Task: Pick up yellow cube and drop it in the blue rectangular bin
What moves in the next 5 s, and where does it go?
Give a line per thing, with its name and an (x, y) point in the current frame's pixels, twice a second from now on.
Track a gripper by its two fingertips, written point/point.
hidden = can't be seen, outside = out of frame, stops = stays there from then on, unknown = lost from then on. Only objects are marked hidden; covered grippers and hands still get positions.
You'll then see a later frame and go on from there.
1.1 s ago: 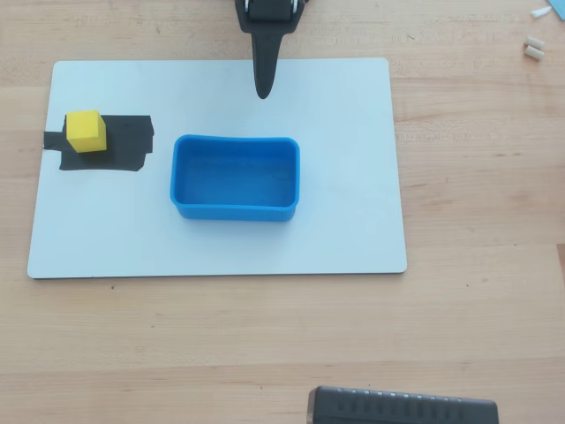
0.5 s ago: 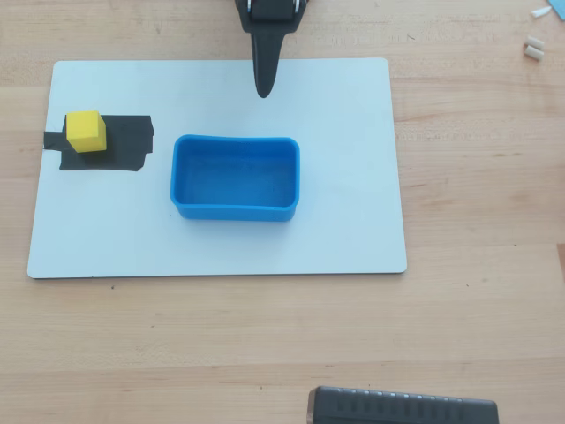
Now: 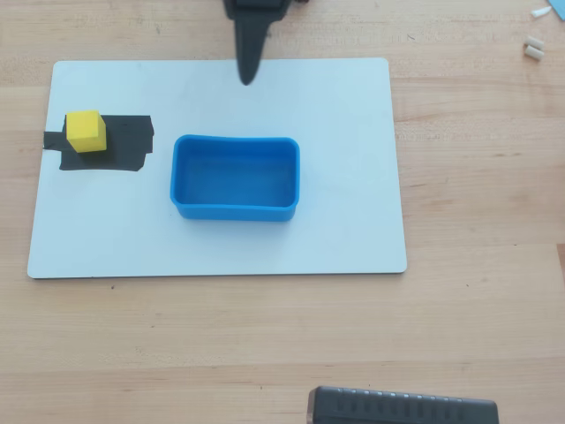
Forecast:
yellow cube: (87, 131) (87, 131) (87, 131) (87, 131) (87, 131) (87, 126) (96, 114) (142, 119) (223, 152) (248, 162) (262, 168)
gripper: (244, 82)/(244, 82) (167, 80)/(167, 80) (106, 90)/(106, 90) (87, 96)/(87, 105) (74, 99)/(70, 143) (88, 107)/(85, 152) (95, 103)/(93, 130) (127, 98)/(120, 127) (226, 136)/(224, 166) (242, 138)/(242, 169) (260, 97)/(261, 113)

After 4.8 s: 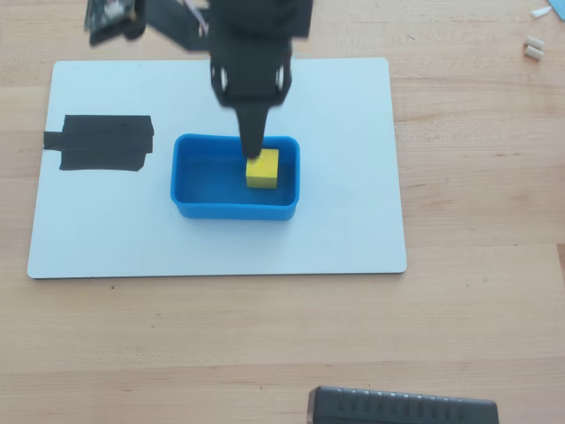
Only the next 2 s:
gripper: (250, 122)/(252, 156) (267, 88)/(267, 88) (275, 95)/(275, 95) (270, 96)/(270, 96) (267, 95)/(267, 95)

